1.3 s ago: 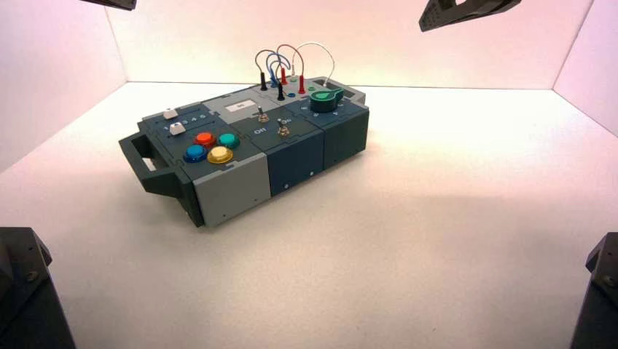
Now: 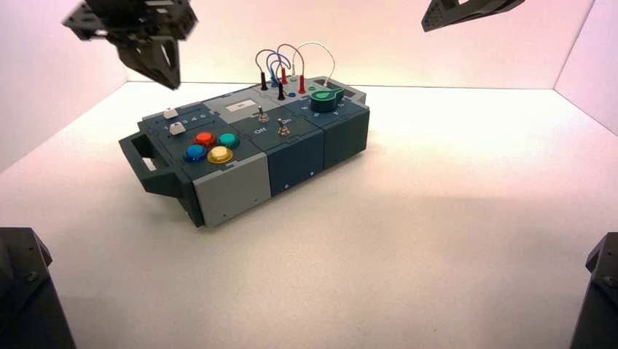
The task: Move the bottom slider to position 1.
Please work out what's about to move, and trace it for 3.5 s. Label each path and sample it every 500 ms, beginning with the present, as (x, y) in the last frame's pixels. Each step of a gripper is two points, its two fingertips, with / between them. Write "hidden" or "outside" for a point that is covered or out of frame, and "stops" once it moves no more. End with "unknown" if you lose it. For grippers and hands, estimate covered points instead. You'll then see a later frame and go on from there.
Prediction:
robot's left gripper: (168, 78)/(168, 78) (191, 103)/(191, 103) (190, 109)/(190, 109) (186, 123)/(186, 123) (182, 128)/(182, 128) (188, 128)/(188, 128) (175, 108)/(175, 108) (141, 121)/(141, 121)
robot's right gripper: (429, 17)/(430, 17) (431, 13)/(432, 13) (432, 10)/(432, 10) outside stops

